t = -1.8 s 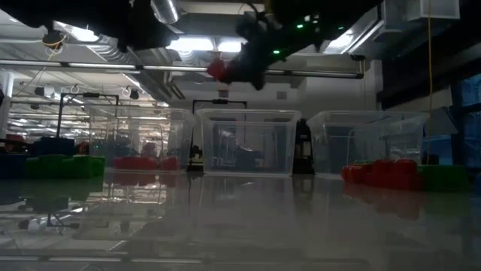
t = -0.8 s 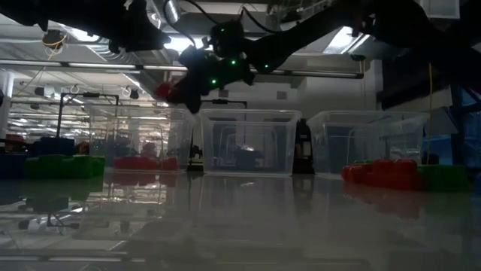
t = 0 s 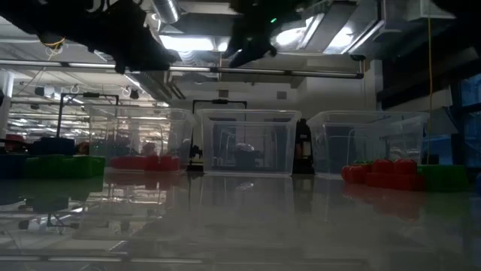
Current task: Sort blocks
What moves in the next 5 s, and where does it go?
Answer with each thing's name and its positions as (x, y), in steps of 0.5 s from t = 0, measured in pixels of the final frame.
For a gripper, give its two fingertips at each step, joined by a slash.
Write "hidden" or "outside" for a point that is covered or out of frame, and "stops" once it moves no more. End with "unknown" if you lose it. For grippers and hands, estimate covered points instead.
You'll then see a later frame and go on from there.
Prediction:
red toy block: (358, 174) (358, 174) (358, 174) (357, 174) (350, 174) (339, 173) (336, 173) (335, 173) (330, 171) (287, 132) (236, 84)
robot's left gripper: (171, 69)/(177, 63) (187, 86)/(193, 81) (188, 84)/(193, 81) (189, 80)/(195, 77) (189, 80)/(194, 77) (189, 80)/(195, 77) (189, 81)/(194, 78) (189, 82)/(194, 79) (189, 83)/(194, 79) (186, 77)/(191, 74) (163, 45)/(167, 38)
robot's right gripper: (236, 60)/(228, 53) (287, 61)/(272, 59) (366, 115)/(336, 113) (368, 140)/(339, 130) (371, 166)/(338, 152) (335, 168)/(309, 150) (345, 163)/(323, 156) (351, 185)/(330, 181) (340, 178)/(327, 176) (285, 132)/(276, 129) (220, 66)/(222, 62)

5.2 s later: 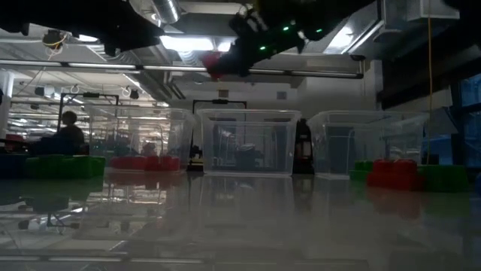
red toy block: (216, 65) (188, 81) (170, 116) (159, 153) stops
red toy block: (395, 175) (395, 175) (395, 175) (395, 175) (395, 175) (395, 175) (393, 175) (394, 175) (383, 175) (369, 175) (355, 175)
robot's right gripper: (205, 66)/(208, 63) (177, 80)/(182, 76) (176, 93)/(184, 85) (233, 76)/(225, 75) (310, 62)/(285, 69) (395, 127)/(365, 135) (399, 153)/(381, 158) (401, 165)/(386, 169) (355, 157)/(332, 158) (359, 133)/(343, 140) (360, 182)/(349, 180)

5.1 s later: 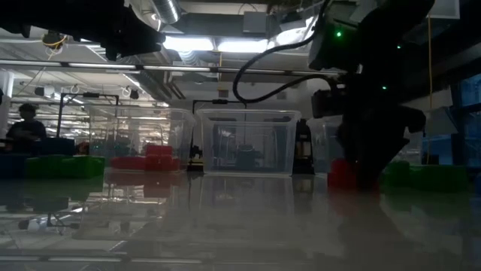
red toy block: (352, 175) (305, 137) (258, 99) (229, 72) (199, 72) (183, 90) (158, 138) (149, 149) stops
green toy block: (86, 166) (86, 166) (86, 166) (86, 166) (86, 166) (86, 166) (86, 166) (86, 166) (87, 166) (91, 166) (96, 166)
robot's left gripper: (161, 48)/(166, 41) (161, 48)/(166, 41) (161, 48)/(166, 41) (161, 48)/(166, 40) (161, 49)/(166, 41) (161, 49)/(166, 41) (161, 49)/(166, 41) (161, 48)/(166, 40) (179, 23)/(182, 15) (146, 71)/(144, 62) (3, 99)/outside
robot's right gripper: (360, 185)/(349, 182) (345, 179)/(335, 175) (256, 106)/(252, 102) (221, 66)/(224, 63) (193, 72)/(197, 70) (180, 81)/(186, 78) (180, 81)/(188, 76) (241, 79)/(226, 81) (288, 95)/(260, 94) (317, 109)/(289, 104) (307, 83)/(287, 76)

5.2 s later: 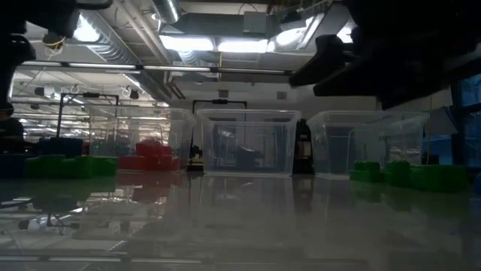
red toy block: hidden hidden hidden hidden hidden (72, 84) (151, 61) (151, 77) (135, 123) (124, 155) (124, 155)
robot's left gripper: outside outside outside outside outside (103, 87)/(99, 83) (159, 65)/(165, 66) (147, 82)/(154, 85) (142, 95)/(153, 99) (163, 82)/(171, 81) (114, 60)/(113, 47)

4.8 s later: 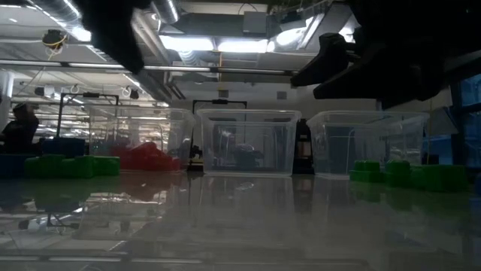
green toy block: hidden hidden hidden hidden hidden (9, 170) (17, 170) (20, 170) (27, 170) (35, 170) (40, 170)
robot's left gripper: (139, 72)/(142, 65) (57, 51)/(47, 24) outside outside outside outside outside outside outside outside outside

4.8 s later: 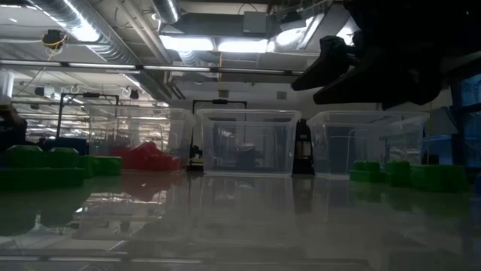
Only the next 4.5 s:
red toy block: hidden (100, 34) (167, 59) (166, 87) (147, 144) (139, 155) stops
robot's left gripper: outside (123, 37)/(119, 22) (165, 76)/(171, 78) (157, 97)/(163, 99) (149, 103)/(160, 106) (174, 79)/(182, 75) (155, 70)/(154, 54) (190, 37)/(182, 11) (17, 21)/outside outside
robot's right gripper: (312, 89)/(292, 79) (312, 89)/(292, 79) (300, 97)/(292, 76) (293, 106)/(289, 83) (291, 109)/(289, 87) (291, 109)/(289, 87) (292, 110)/(289, 88) (292, 110)/(289, 88) (305, 132)/(295, 111) (306, 132)/(294, 114)

